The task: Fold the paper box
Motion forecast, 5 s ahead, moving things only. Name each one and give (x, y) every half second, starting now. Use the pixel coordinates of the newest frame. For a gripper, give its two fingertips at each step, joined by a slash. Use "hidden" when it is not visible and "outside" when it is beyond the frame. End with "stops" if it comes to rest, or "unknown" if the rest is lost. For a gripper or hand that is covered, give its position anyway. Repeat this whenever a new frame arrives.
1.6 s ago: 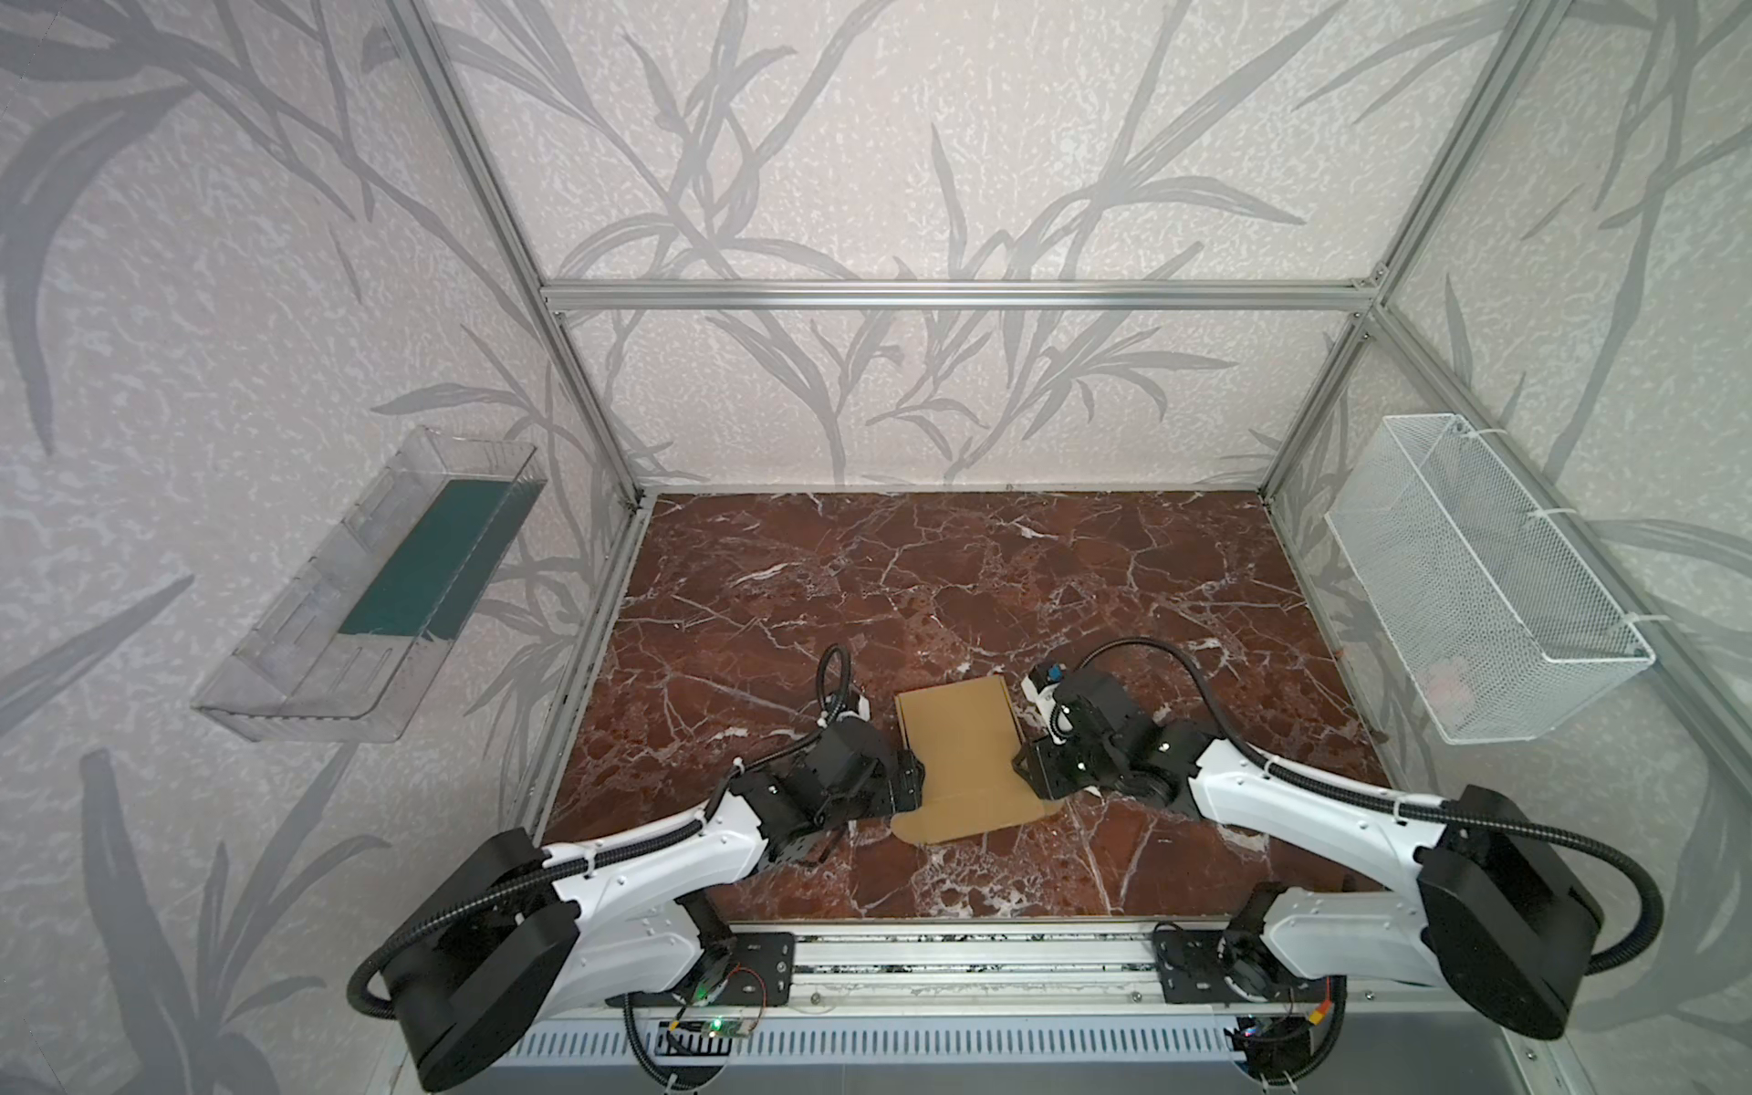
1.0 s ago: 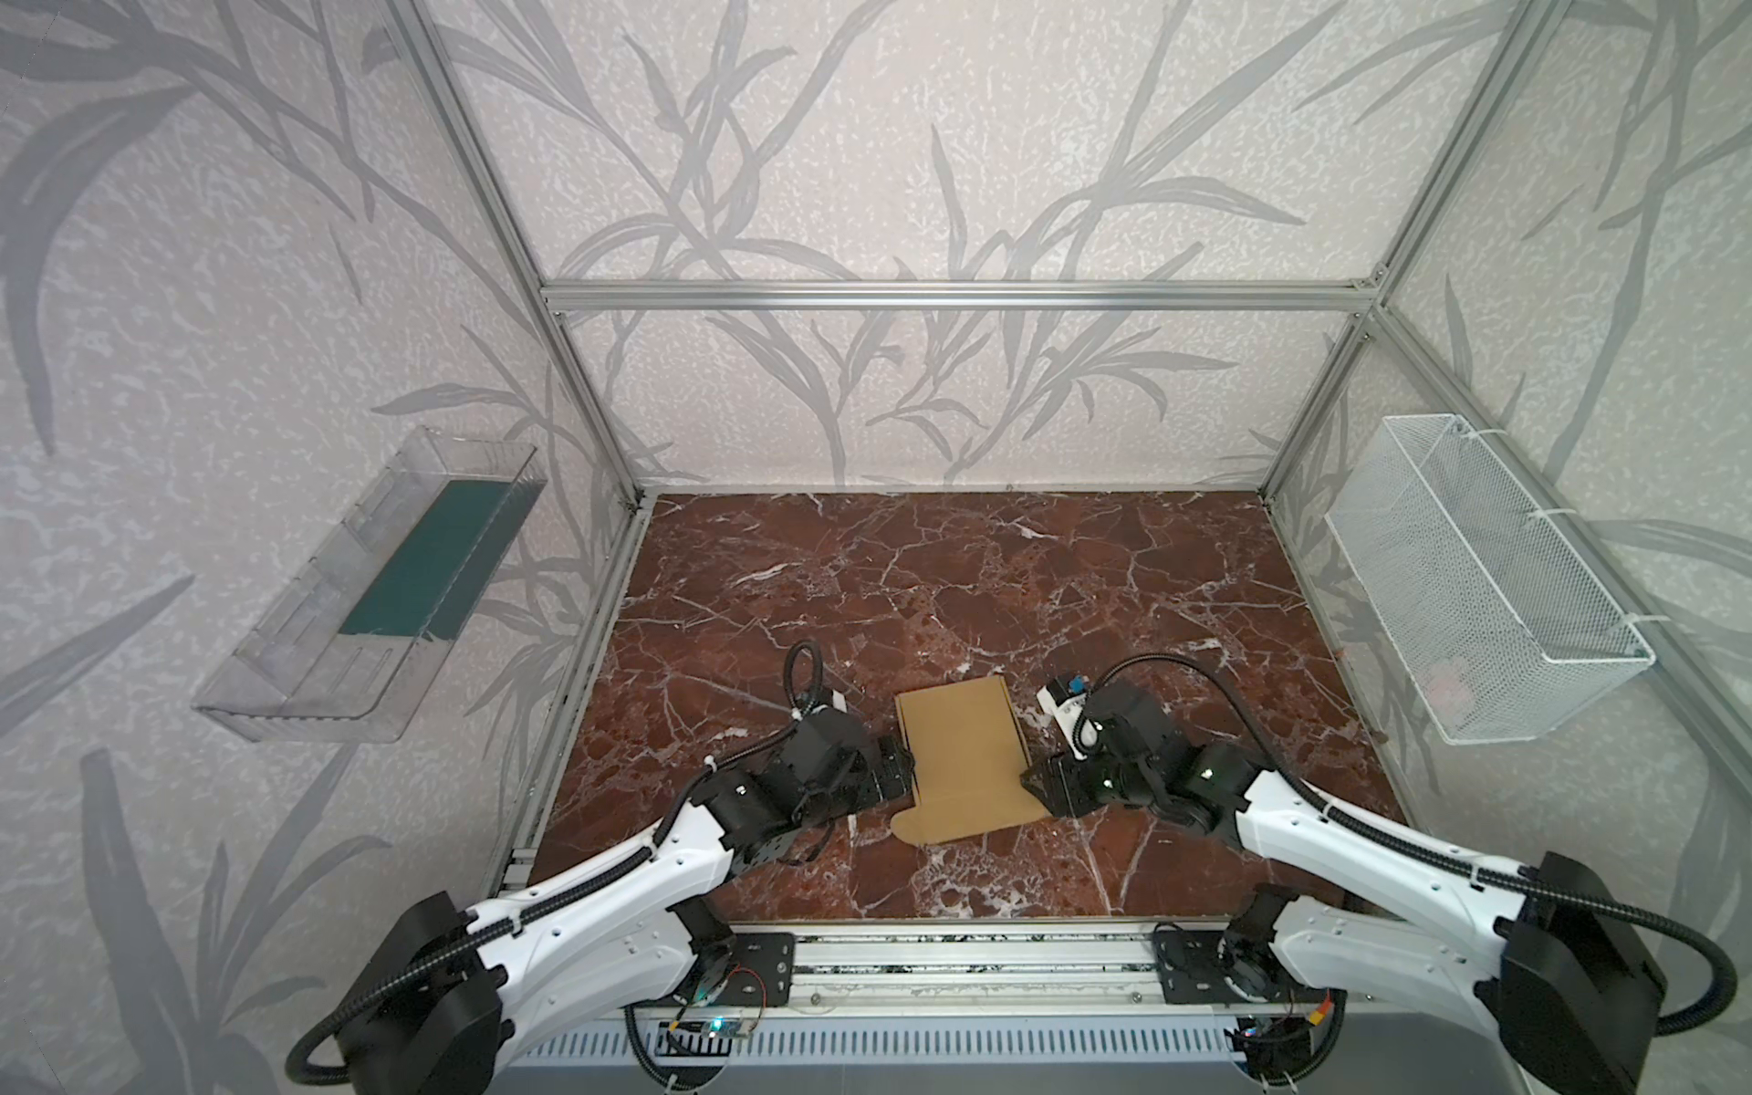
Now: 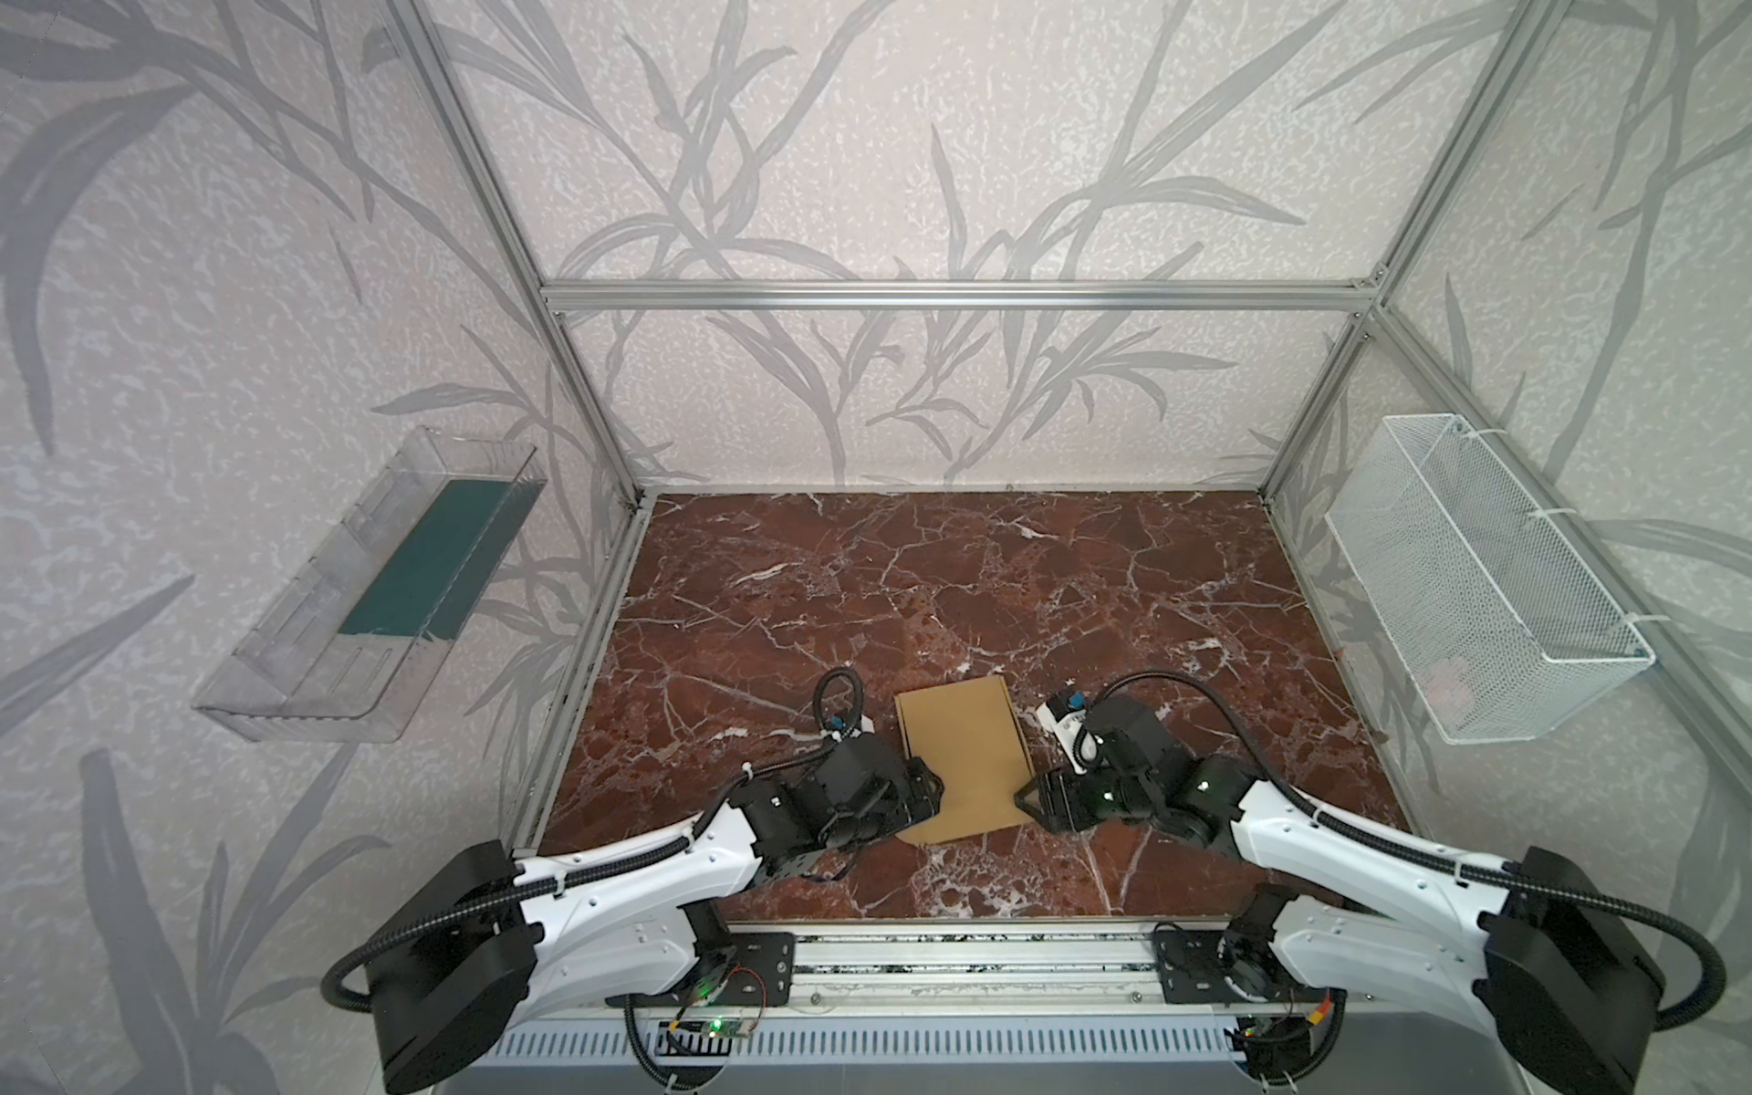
robot's left gripper: (882, 813)/(940, 786) (880, 804)/(932, 780) (889, 805)/(940, 784) (898, 812)/(949, 793) stops

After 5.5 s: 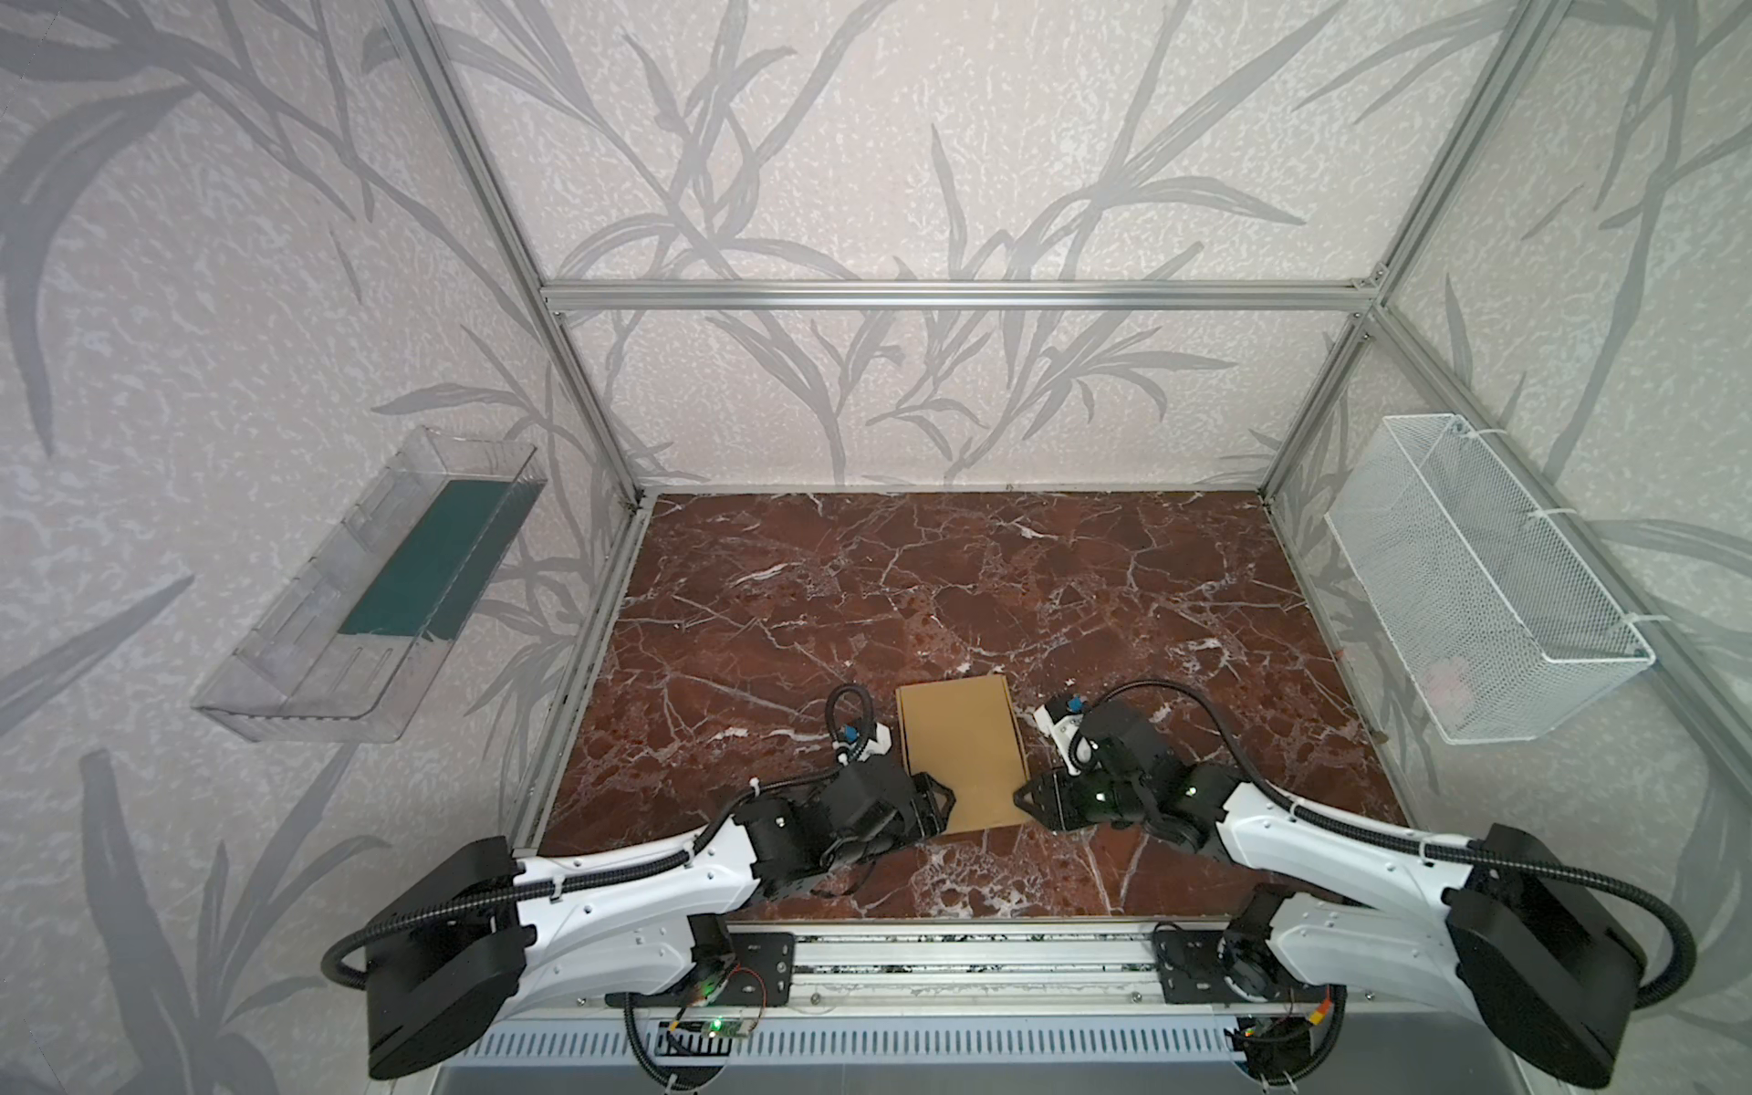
robot's left gripper: (911, 815)/(952, 798) (911, 818)/(949, 801) (908, 822)/(942, 808) (908, 823)/(933, 811) (904, 826)/(924, 816) (906, 821)/(923, 812) (897, 825)/(912, 818) (897, 826)/(911, 820) (897, 827)/(909, 820) (887, 825)/(905, 815) (862, 733)/(895, 717)

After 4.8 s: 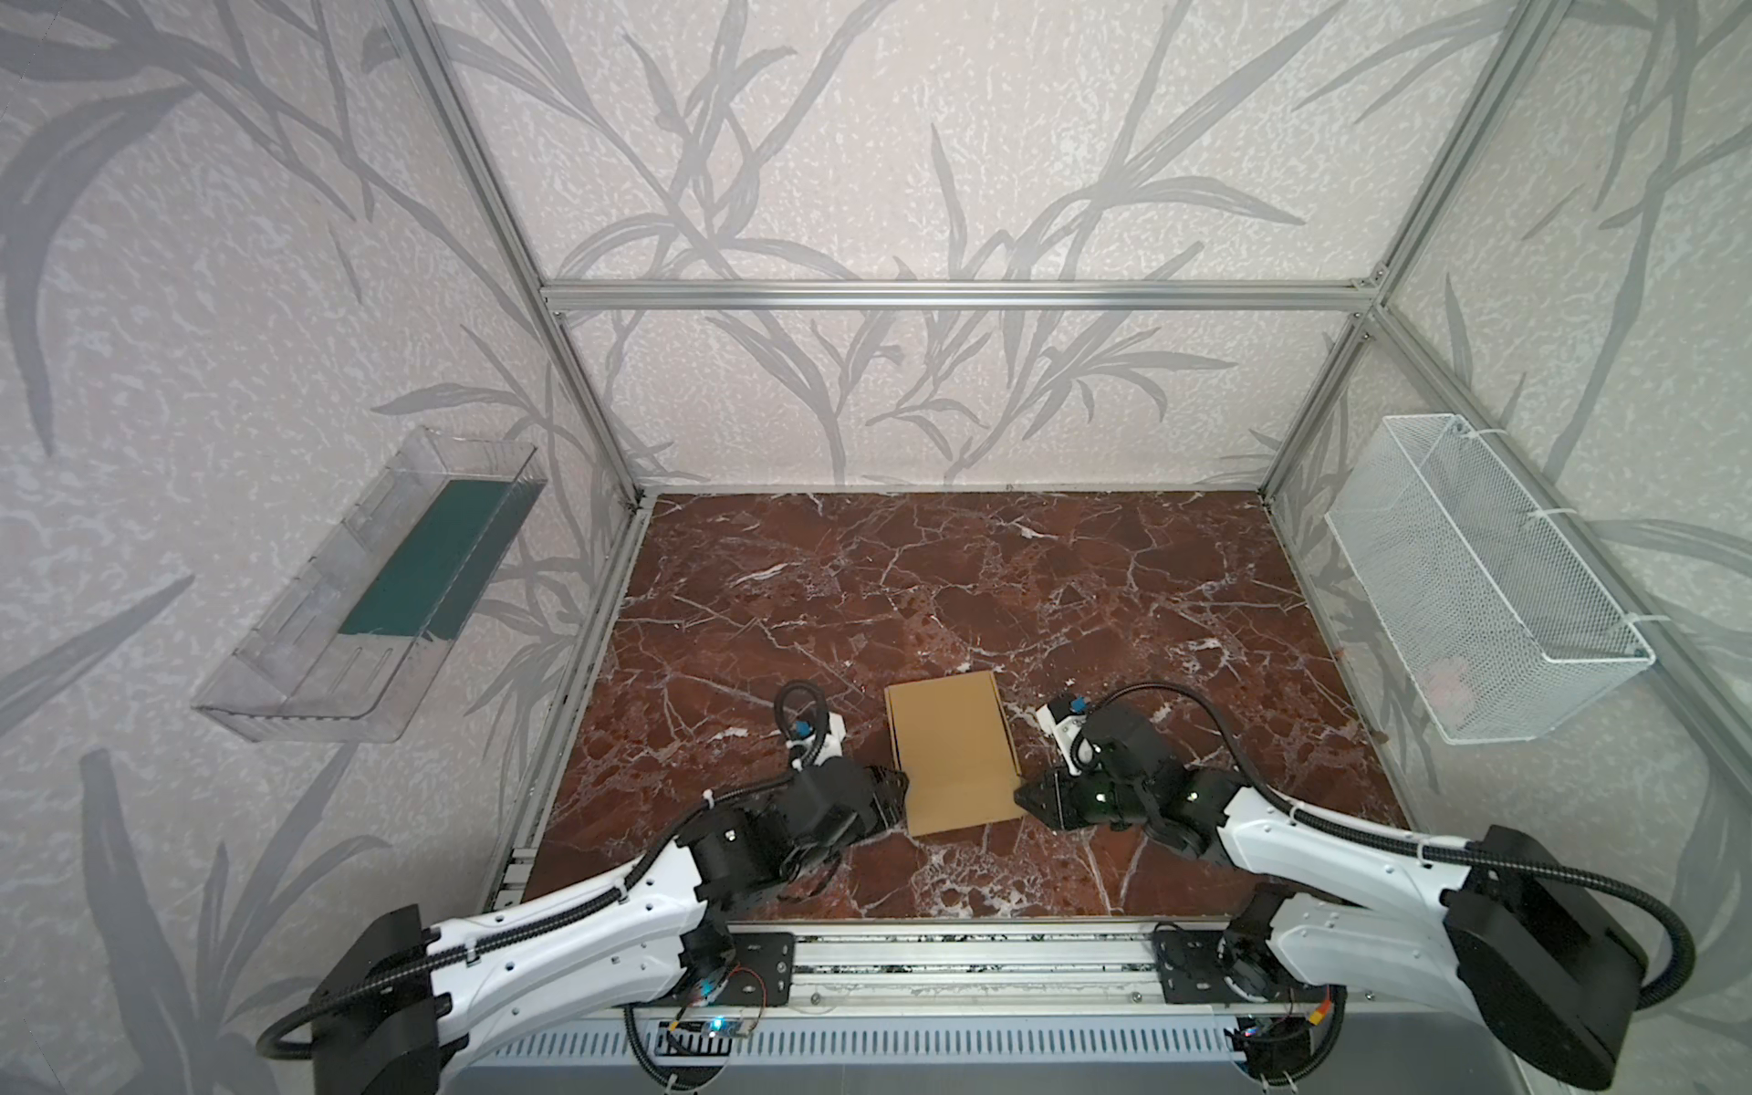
robot's left gripper: (873, 790)/(904, 777) (862, 683)/(900, 669) (874, 665)/(911, 652) (866, 664)/(903, 651) (868, 685)/(904, 673) (864, 702)/(902, 690) (865, 706)/(902, 695) (866, 707)/(904, 696) stops

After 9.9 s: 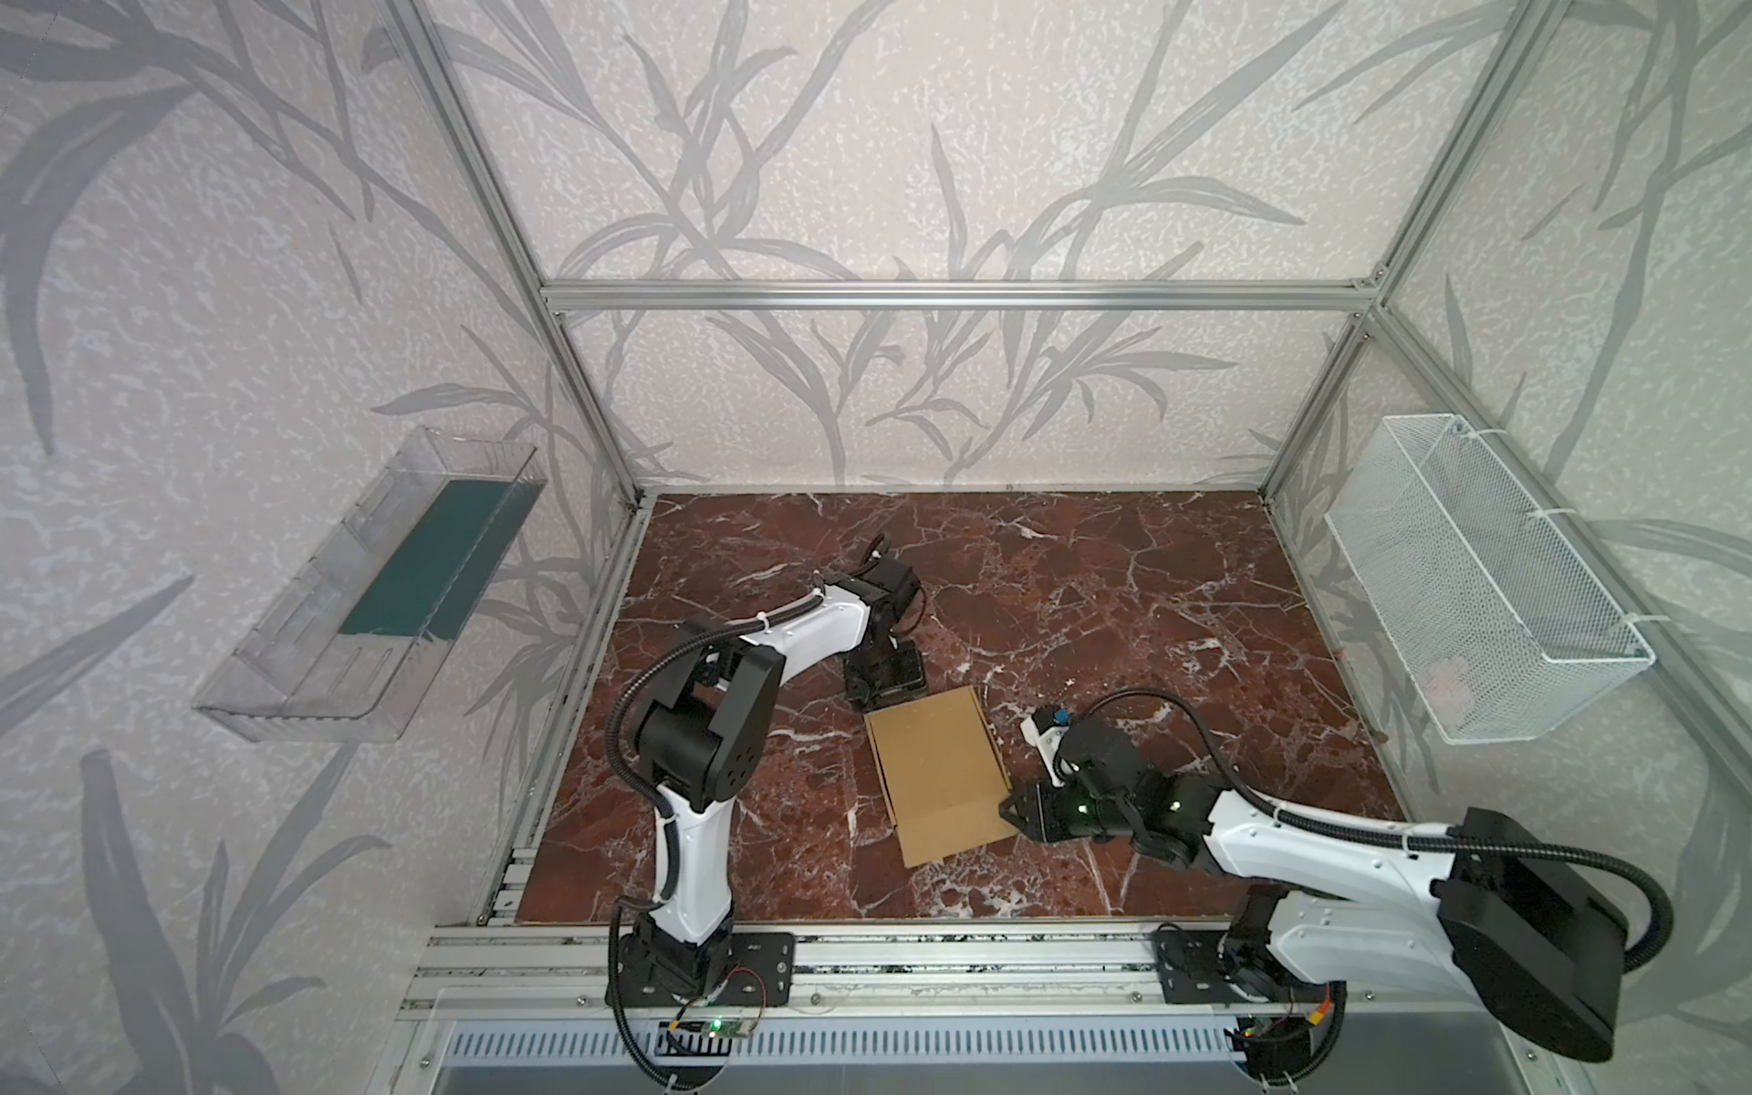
robot's left gripper: (885, 713)/(923, 702) (885, 713)/(923, 703) (885, 713)/(924, 703) (885, 713)/(924, 703) (887, 715)/(926, 705) (895, 718)/(934, 709) (896, 719)/(935, 709) (897, 719)/(936, 710) (894, 717)/(932, 706) (865, 705)/(905, 694) (839, 739)/(885, 729)
robot's right gripper: (1000, 811)/(1012, 809) (1001, 806)/(1013, 804) (1001, 805)/(1012, 803) (1003, 804)/(1012, 803) (1003, 803)/(1014, 801) (1009, 822)/(1022, 820) (1010, 848)/(1024, 843) (1014, 850)/(1027, 846) (1013, 853)/(1027, 848) (1017, 846)/(1034, 839) (1017, 816)/(1038, 807)

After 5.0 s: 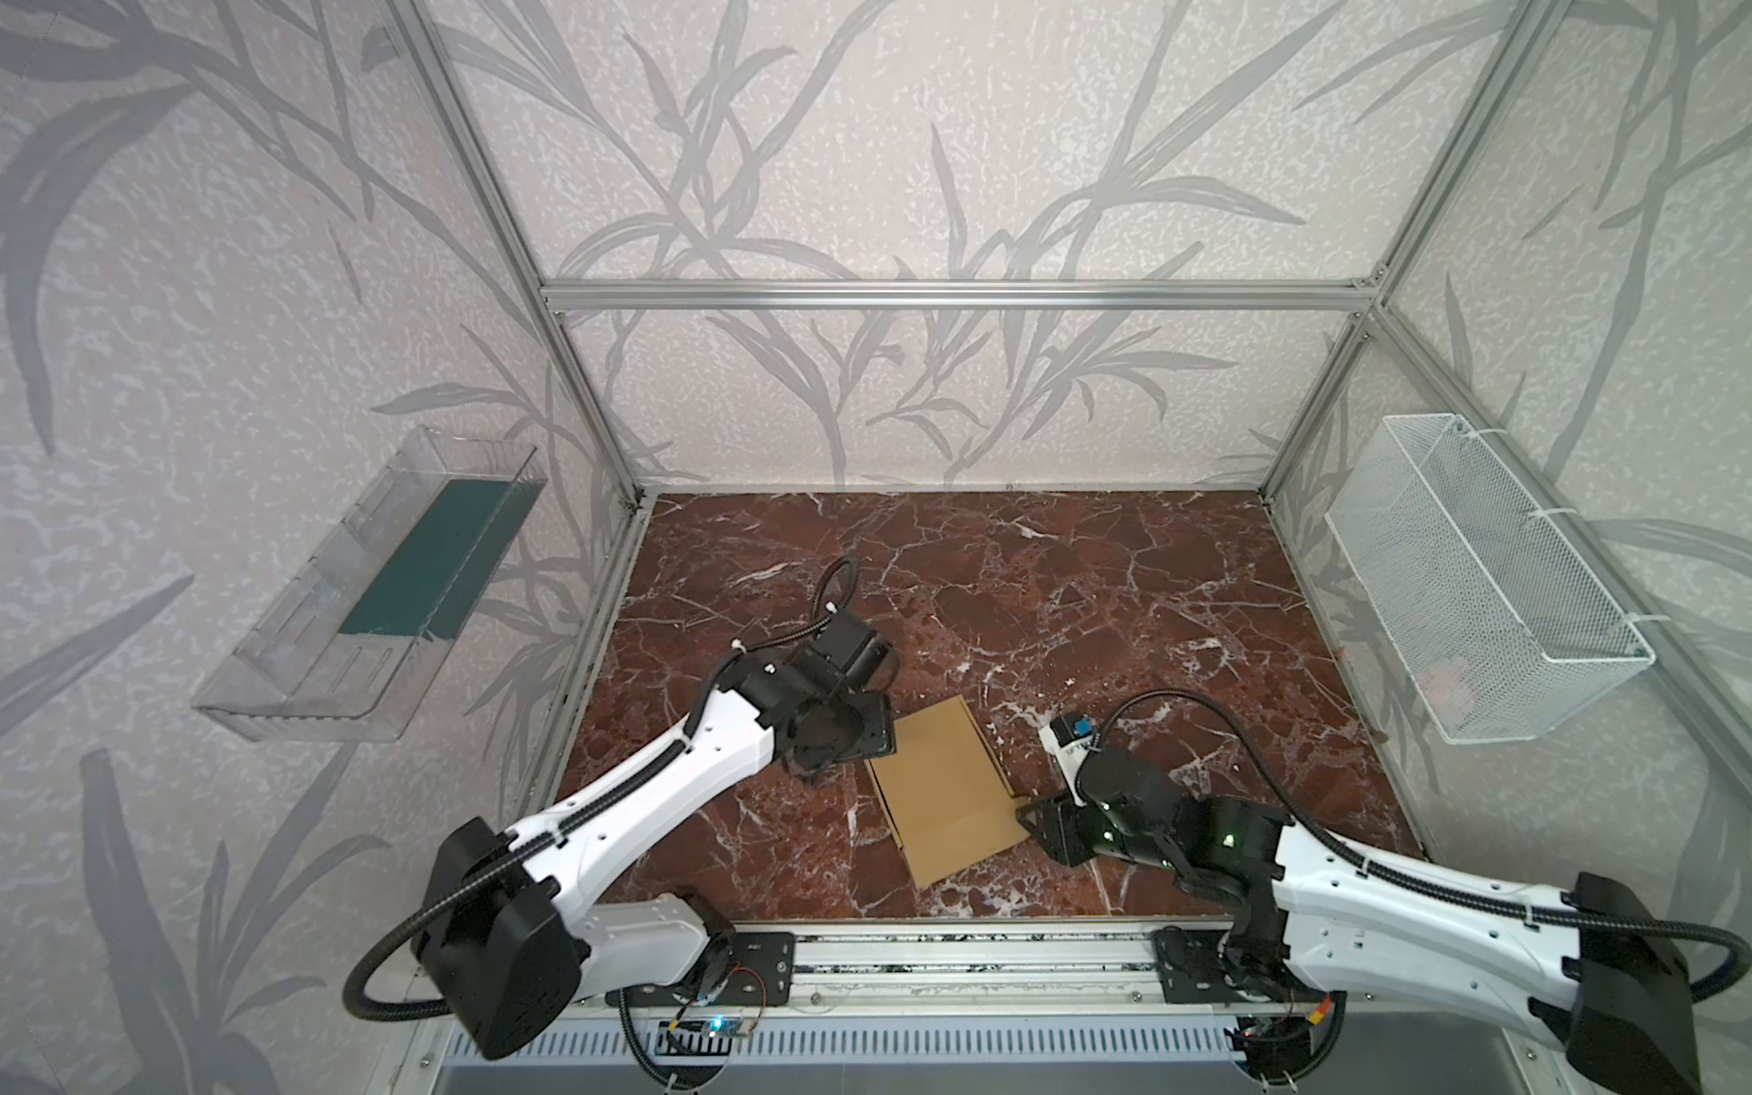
robot's left gripper: (841, 746)/(888, 736) (863, 831)/(911, 821) (896, 860)/(942, 848) (904, 862)/(949, 849) (901, 862)/(945, 847) (899, 859)/(943, 844) (898, 859)/(941, 845) (896, 858)/(938, 843) (894, 858)/(936, 843) (887, 851)/(929, 835) (854, 827)/(897, 809)
robot's right gripper: (1018, 813)/(1039, 805) (1007, 820)/(1031, 809) (1002, 819)/(1025, 808) (999, 822)/(1021, 811) (996, 826)/(1022, 814) (992, 826)/(1013, 816) stops

